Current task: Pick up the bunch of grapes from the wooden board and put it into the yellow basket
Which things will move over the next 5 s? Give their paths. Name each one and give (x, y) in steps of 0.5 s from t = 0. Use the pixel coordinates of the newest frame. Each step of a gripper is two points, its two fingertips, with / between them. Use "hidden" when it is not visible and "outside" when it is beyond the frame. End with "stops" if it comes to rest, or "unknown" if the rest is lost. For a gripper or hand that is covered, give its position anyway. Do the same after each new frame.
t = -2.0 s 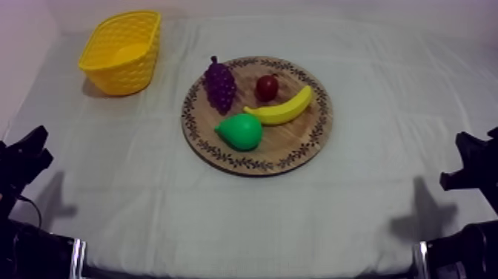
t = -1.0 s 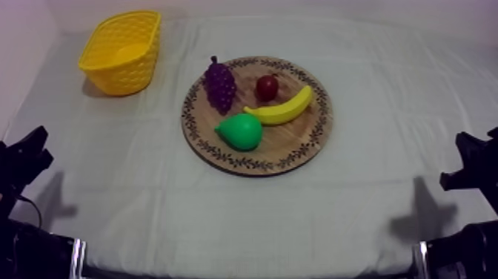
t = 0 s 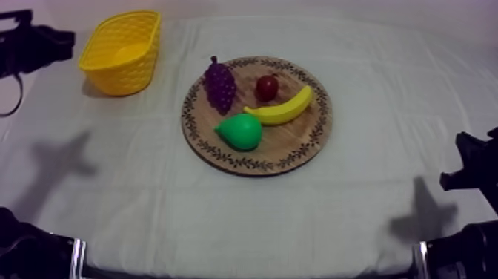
purple bunch of grapes: (220, 86) (220, 86) (220, 86) (220, 86) (220, 86) (220, 86) (220, 86) (220, 86) (222, 86) (221, 87) (218, 66)
robot's left gripper: (70, 51)/(70, 51) (135, 23)/(135, 23) (176, 2)/(176, 2) (193, 15)/(193, 15) (190, 35)/(192, 35) (172, 46)/(214, 46) (181, 52)/(228, 54) (196, 74)/(241, 78) (204, 84)/(243, 87) (206, 87)/(233, 89) (202, 68)/(231, 71)

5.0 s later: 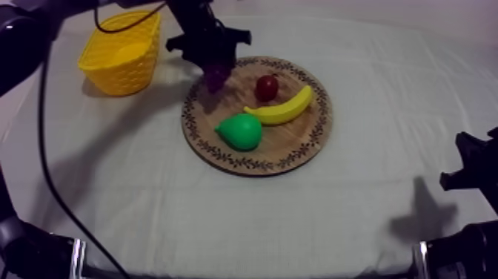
purple bunch of grapes: (218, 66) (167, 43) (89, 50) (88, 23) (115, 19) (131, 43) (130, 55) (126, 60) stops
robot's left gripper: (202, 68)/(231, 71) (155, 41)/(187, 40) (79, 52)/(107, 46) (70, 30)/(95, 22) (108, 21)/(132, 15) (114, 33)/(141, 28) (106, 32)/(143, 25) (94, 25)/(123, 19) (72, 59)/(90, 57) (54, 105)/(65, 106) (45, 141)/(51, 141)

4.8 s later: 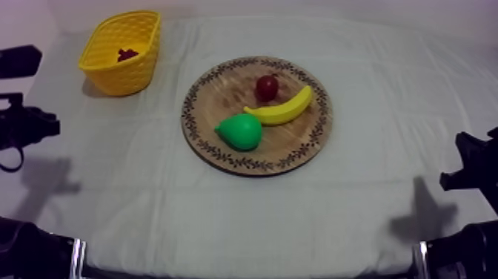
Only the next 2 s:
robot's left gripper: (46, 126)/(53, 127) (44, 147)/(49, 148) (46, 150)/(46, 150) (37, 142)/(37, 142) (35, 139)/(35, 139)

